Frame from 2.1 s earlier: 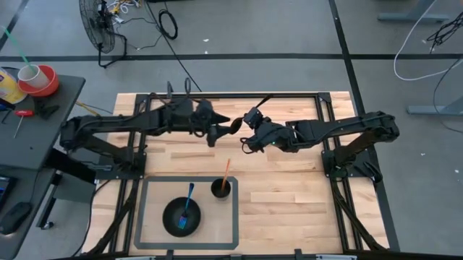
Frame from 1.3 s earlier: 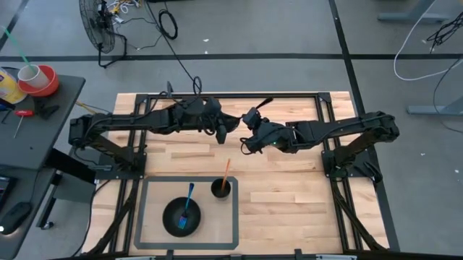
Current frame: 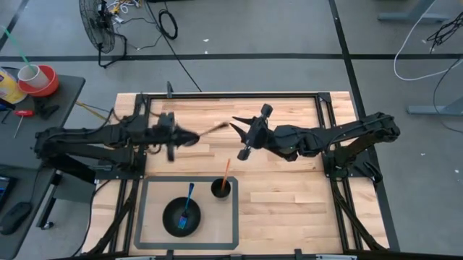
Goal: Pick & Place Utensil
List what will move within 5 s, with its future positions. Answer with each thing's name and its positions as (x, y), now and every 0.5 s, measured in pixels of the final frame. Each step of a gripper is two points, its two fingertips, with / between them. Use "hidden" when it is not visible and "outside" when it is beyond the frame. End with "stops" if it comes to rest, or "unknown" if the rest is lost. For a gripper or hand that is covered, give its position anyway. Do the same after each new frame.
black spoon: (205, 134) (196, 187) (193, 224) (194, 227) (197, 223) (197, 220) (197, 219) (195, 219) stops
robot's left gripper: (198, 135)/(198, 135) (188, 182)/(187, 182) (181, 221)/(181, 221) (185, 224)/(185, 224) (185, 218)/(185, 218) (185, 215)/(185, 216) (184, 214)/(184, 215) (183, 215)/(183, 216) (182, 215)/(182, 218) (182, 215)/(181, 222) (181, 204)/(181, 211)
robot's right gripper: (230, 122)/(233, 117) (224, 154)/(225, 146) (222, 204)/(222, 196) (223, 228)/(222, 220) (229, 245)/(228, 236) stops

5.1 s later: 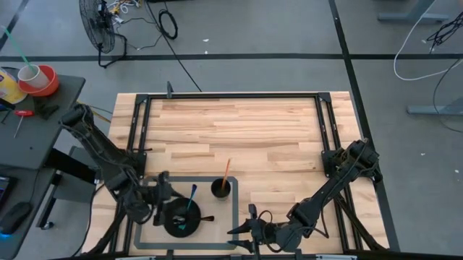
robot's left gripper: (183, 198)/(182, 205) (189, 185)/(189, 189) (192, 160)/(192, 160) (185, 140)/(185, 140) (178, 133)/(178, 133) (178, 134)/(178, 135) (180, 138)/(180, 138) (183, 156)/(183, 156) stops
robot's right gripper: (227, 242)/(227, 234) (224, 232)/(224, 225) (213, 223)/(213, 223) (238, 189)/(238, 189) (291, 151)/(291, 151) (297, 150)/(297, 150) (287, 142)/(287, 142) stops

